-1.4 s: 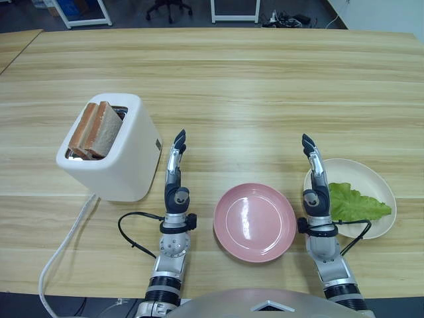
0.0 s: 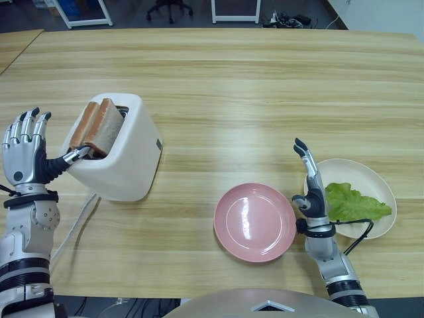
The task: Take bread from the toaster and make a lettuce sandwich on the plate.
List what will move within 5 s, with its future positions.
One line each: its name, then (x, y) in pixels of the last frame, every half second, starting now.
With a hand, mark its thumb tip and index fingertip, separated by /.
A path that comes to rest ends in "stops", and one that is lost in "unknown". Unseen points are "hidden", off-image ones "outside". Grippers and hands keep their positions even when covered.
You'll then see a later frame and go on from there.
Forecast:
bread slice: (88, 132) (108, 121) (129, 109) (227, 189) (243, 215) (252, 228) (251, 225) stops
green lettuce leaf: (353, 203) (353, 203) (353, 203) (353, 203) (351, 201) (354, 197) (343, 190) (290, 203) (244, 228) (245, 223) (245, 222)
cream plate: (350, 198) (350, 198) (350, 198) (350, 198) (348, 195) (351, 190) (353, 185) (349, 186) stops
left robot hand: (89, 148)/(49, 114) (100, 133)/(70, 107) (111, 119)/(92, 99) (207, 177)/(205, 164) (234, 206)/(235, 186) (248, 229)/(252, 196) (242, 233)/(248, 184) (231, 216)/(232, 164) (191, 192)/(171, 138) (120, 167)/(60, 112) (115, 159)/(74, 121)
right robot hand: (293, 198)/(295, 145) (301, 196)/(304, 143) (308, 194)/(314, 141) (347, 197)/(368, 141) (348, 212)/(369, 171) (357, 217)/(374, 192) (360, 204)/(367, 190) (315, 207)/(312, 189) (267, 228)/(259, 204) (266, 233)/(257, 190) (273, 232)/(266, 184)

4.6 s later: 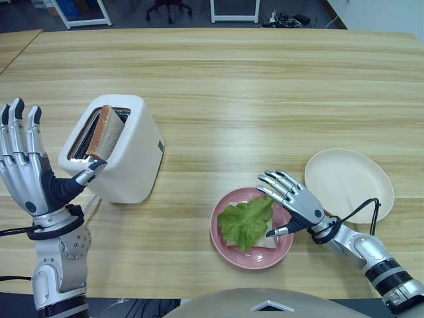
bread slice: (251, 225) (251, 225) (251, 225) (251, 225) (251, 225) (254, 227) (254, 223) (253, 215) (252, 209) (251, 202) (245, 170)
bread slice: (107, 134) (107, 134) (106, 132) (118, 105) (218, 192) (252, 217) (255, 213) (252, 206) (250, 200) (249, 194) (245, 164)
green lettuce leaf: (245, 222) (245, 222) (245, 222) (245, 222) (245, 222) (248, 224) (248, 220) (246, 214) (244, 208) (243, 201) (239, 169)
pink plate: (252, 228) (252, 228) (252, 228) (252, 228) (252, 228) (254, 229) (254, 225) (252, 218) (251, 212) (250, 205) (244, 171)
left robot hand: (106, 162)/(38, 107) (117, 158)/(83, 125) (104, 144)/(90, 130) (106, 108)/(88, 97) (206, 176)/(199, 165) (242, 199)/(237, 187) (242, 203)/(239, 188) (232, 209)/(232, 188) (221, 226)/(225, 204) (215, 266)/(222, 257) (239, 215)/(243, 207)
right robot hand: (266, 235)/(256, 187) (274, 231)/(268, 183) (271, 235)/(266, 186) (273, 233)/(271, 181) (284, 260)/(268, 187) (281, 272)/(257, 201) (272, 265)/(249, 205) (261, 249)/(245, 202) (262, 247)/(251, 216) (290, 278)/(283, 267) (258, 214)/(255, 205)

